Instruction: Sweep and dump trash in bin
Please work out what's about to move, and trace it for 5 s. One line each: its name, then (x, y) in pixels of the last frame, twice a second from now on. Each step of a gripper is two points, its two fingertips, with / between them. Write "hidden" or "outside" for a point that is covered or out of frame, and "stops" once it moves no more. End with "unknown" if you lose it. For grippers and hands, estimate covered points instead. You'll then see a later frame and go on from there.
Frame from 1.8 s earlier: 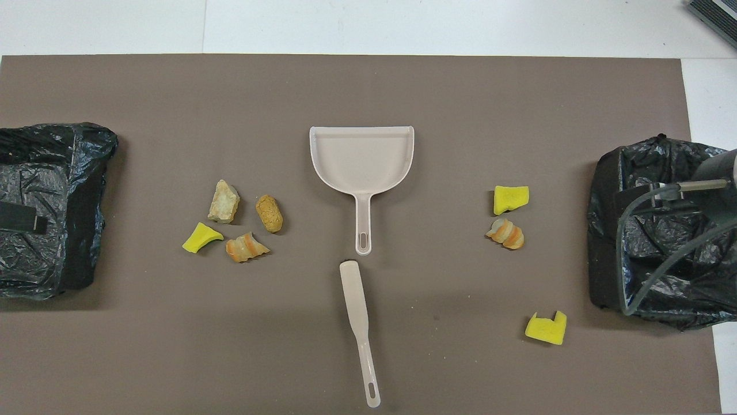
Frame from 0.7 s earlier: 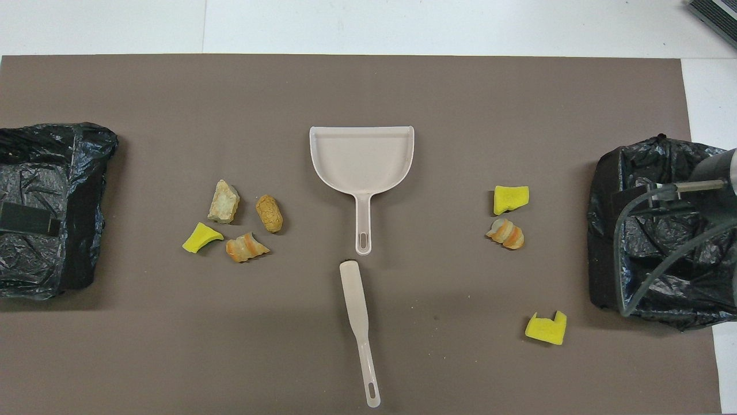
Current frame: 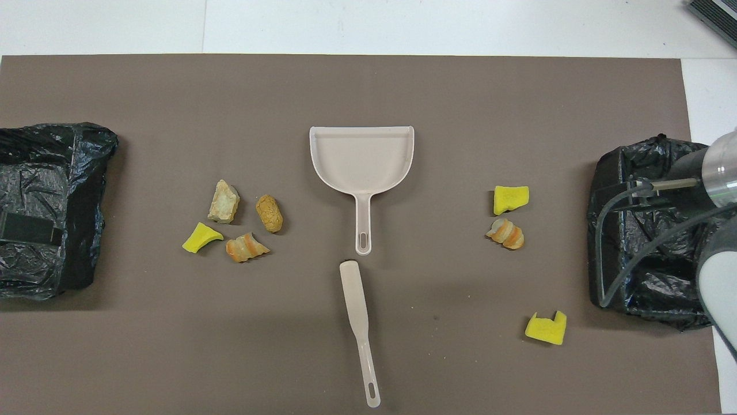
beige dustpan: (362, 178) (362, 178) (362, 178) (362, 178) (362, 178) (362, 178) (362, 178) (362, 178) (363, 178) (390, 157) (434, 141)
robot's left gripper: (51, 237)/outside (58, 242)/outside (109, 281)/(43, 275) (188, 321)/(127, 314) (288, 328)/(232, 325) (325, 346)/(275, 342) (324, 345)/(274, 341) (323, 345)/(273, 341) (323, 345)/(272, 342) (348, 355)/(300, 351) (385, 346)/(341, 346)
robot's right gripper: (651, 197)/(591, 203) (620, 204)/(566, 212) (594, 203)/(545, 214) (540, 189)/(493, 199) (471, 192)/(426, 201) (397, 202)/(353, 202) (376, 207)/(341, 208) (380, 215)/(350, 216) (375, 219)/(361, 220) (424, 201)/(409, 204) (483, 181)/(472, 190)

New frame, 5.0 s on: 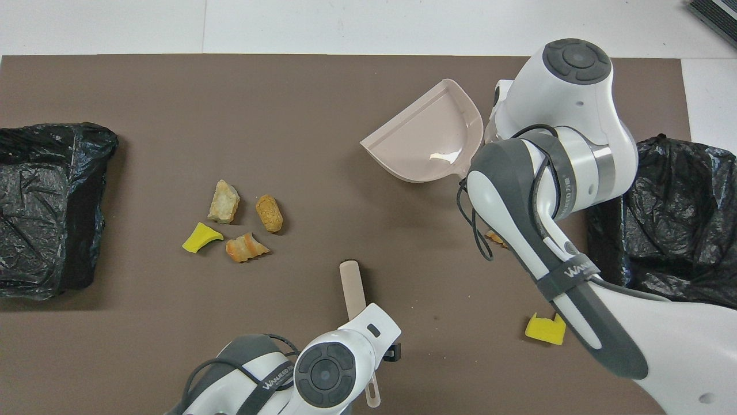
beige dustpan: (435, 141) (431, 157) (432, 165) (431, 169) (425, 184) (423, 214) (423, 230) (422, 231) (421, 231) (419, 231) (415, 231)
beige hand brush: (359, 330) (359, 330) (360, 330) (356, 330) (300, 309) (203, 269) (148, 246) (157, 249) (188, 249) (222, 249) (277, 258)
pale bread chunk: (223, 202) (223, 202) (223, 202) (223, 202) (223, 202) (223, 202) (223, 202) (223, 202) (227, 200) (243, 198) (307, 205)
brown oblong nugget: (269, 213) (269, 213) (269, 213) (269, 213) (269, 213) (269, 213) (269, 213) (269, 213) (269, 213) (276, 214) (337, 221)
yellow sponge scrap: (201, 237) (201, 237) (201, 237) (201, 237) (201, 237) (201, 237) (201, 237) (201, 237) (216, 234) (243, 232) (304, 242)
striped croissant piece: (245, 248) (245, 248) (245, 248) (245, 248) (245, 248) (245, 248) (245, 248) (245, 248) (250, 248) (264, 254) (276, 259)
robot's left gripper: (385, 346)/(341, 346) (385, 366)/(341, 365) (384, 364)/(349, 364) (370, 365)/(357, 365) (319, 343)/(306, 343) (219, 307)/(204, 308) (142, 277)/(128, 279) (152, 283)/(139, 284) (198, 281)/(186, 283) (258, 282)/(246, 283) (314, 293)/(302, 294)
robot's right gripper: (484, 181)/(472, 190) (489, 188)/(481, 200) (499, 181)/(495, 194) (496, 181)/(492, 195) (484, 187)/(482, 200) (482, 214)/(482, 228) (475, 218)/(476, 232) (474, 217)/(475, 231) (473, 217)/(474, 231) (468, 218)/(469, 232) (462, 218)/(463, 231)

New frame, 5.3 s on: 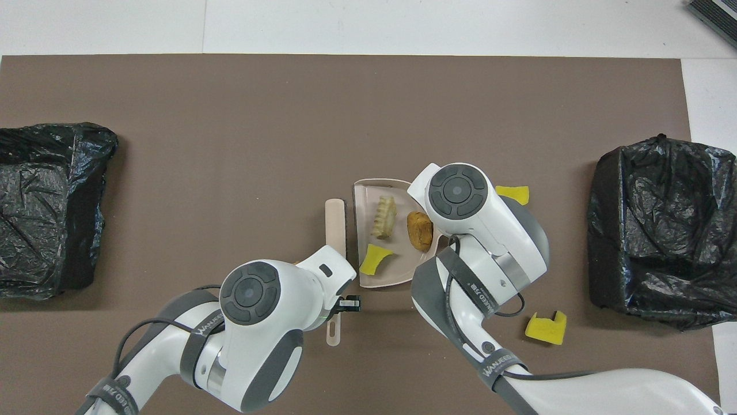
beige dustpan: (410, 232) (410, 232) (410, 232) (410, 232) (410, 232) (410, 232) (410, 231) (411, 231) (404, 223) (419, 204) (470, 193)
beige hand brush: (335, 269) (333, 282) (272, 293) (262, 312) (299, 307) (354, 291) (367, 269) (353, 255) (297, 257) (284, 302) (317, 321)
pale bread chunk: (382, 217) (397, 220) (397, 220) (397, 220) (397, 220) (397, 220) (397, 220) (397, 220) (395, 213) (412, 192) (465, 180)
brown oblong nugget: (419, 231) (417, 228) (417, 228) (417, 228) (417, 228) (417, 228) (417, 228) (417, 228) (412, 222) (430, 201) (484, 188)
yellow sponge scrap: (374, 258) (382, 264) (382, 264) (382, 264) (382, 264) (390, 265) (400, 264) (405, 262) (400, 254) (420, 235) (478, 224)
striped croissant piece: hidden hidden (295, 274) (295, 274) (318, 274) (362, 270) (378, 265) (383, 264) (376, 257) (393, 239) (454, 231)
robot's left gripper: (341, 303)/(329, 302) (347, 314)/(334, 316) (293, 322)/(280, 329) (283, 340)/(271, 346) (335, 333)/(323, 335) (384, 329)/(372, 331) (389, 292)/(377, 296) (356, 283)/(343, 286) (289, 320)/(275, 322) (325, 355)/(312, 356) (353, 364)/(340, 366)
robot's right gripper: (462, 218)/(463, 231) (462, 217)/(463, 231) (462, 217)/(463, 231) (462, 218)/(463, 231) (462, 218)/(463, 232) (462, 218)/(463, 232) (462, 218)/(463, 232) (460, 220)/(460, 234) (464, 208)/(464, 222) (506, 182)/(508, 196) (585, 158)/(590, 173)

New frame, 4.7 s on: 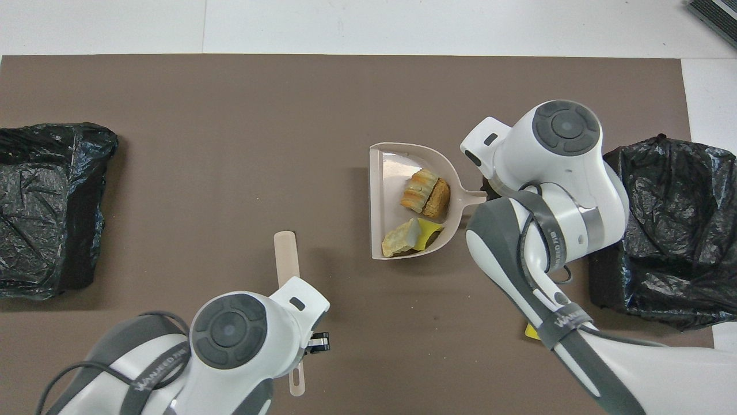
beige dustpan: (424, 201) (511, 187) (580, 187) (675, 204) (728, 214) (730, 205) (728, 179) (728, 178) (722, 183) (720, 184) (709, 190)
beige hand brush: (290, 310) (339, 330) stops
pale bread chunk: (418, 190) (506, 172) (574, 172) (668, 191) (690, 196) (639, 187) stops
brown oblong nugget: (436, 198) (526, 179) (595, 179) (684, 197) hidden (655, 228) (668, 226) (668, 226) (668, 226) (668, 226) hidden
yellow sponge scrap: (427, 233) (522, 216) (590, 216) (686, 238) (730, 255) (713, 247) hidden hidden hidden hidden hidden
striped croissant piece: (401, 237) (499, 225) (567, 226) (660, 245) (700, 256) (643, 268) stops
robot's left gripper: (345, 362)/(332, 364) (354, 367)/(341, 368) (349, 368)/(336, 369) (351, 365)/(338, 367) (357, 338)/(314, 347) (312, 269)/(268, 279) (243, 257)/(199, 263) (183, 251)/(136, 255) (114, 232)/(59, 231) (60, 226)/outside (61, 234)/outside
robot's right gripper: (538, 168)/(541, 183) (620, 157)/(625, 172) (726, 176)/(730, 192) outside outside outside outside outside outside outside outside

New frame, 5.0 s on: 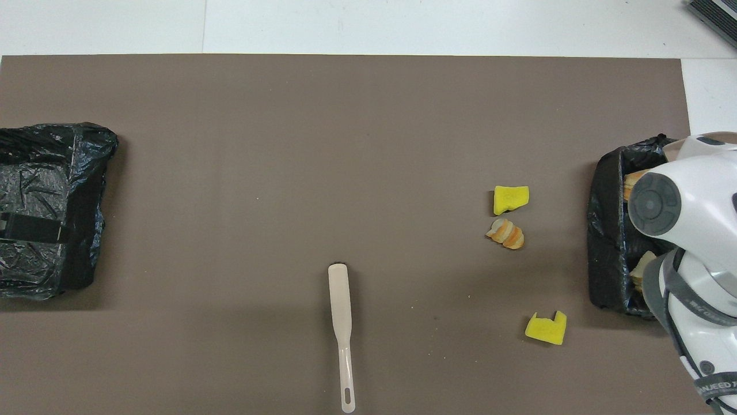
beige dustpan: (708, 190) (714, 179) (648, 201) (560, 203) (521, 196) (462, 189) (418, 196) (382, 189) (359, 181) (356, 175) (356, 175)
robot's left gripper: (61, 235)/outside (49, 234)/outside stops
robot's right gripper: outside outside (709, 187)/(712, 206) (640, 228)/(632, 243) (558, 245)/(545, 254) (463, 249)/(447, 252) (410, 245)/(394, 246) (377, 227)/(362, 228) (364, 217)/(350, 217) (378, 206)/(334, 205) (405, 215)/(358, 215)

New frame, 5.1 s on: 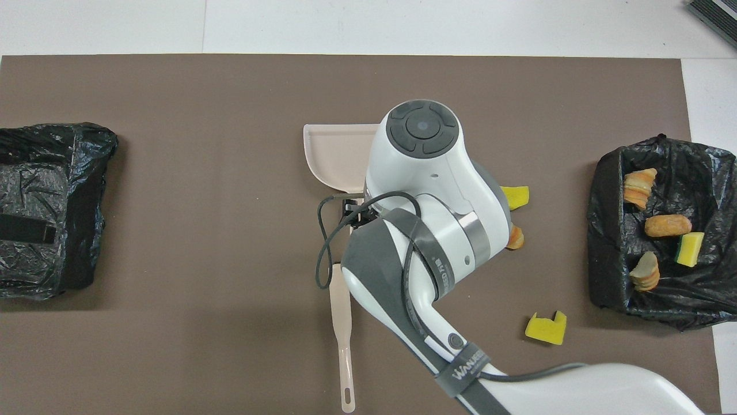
beige hand brush: (342, 334) (342, 334) (342, 334) (342, 334) (345, 335) (360, 334) (395, 326) (454, 311) (514, 312) (540, 351) (550, 369)
robot's right gripper: (406, 225)/(358, 225) (380, 278)/(332, 278) (369, 329)/(325, 328) (369, 359)/(327, 358) (360, 362)/(340, 362) (362, 367)/(350, 367) (418, 352)/(404, 348) (463, 318)/(451, 310) (503, 338)/(491, 328) (521, 386)/(509, 376) (527, 405)/(516, 394)

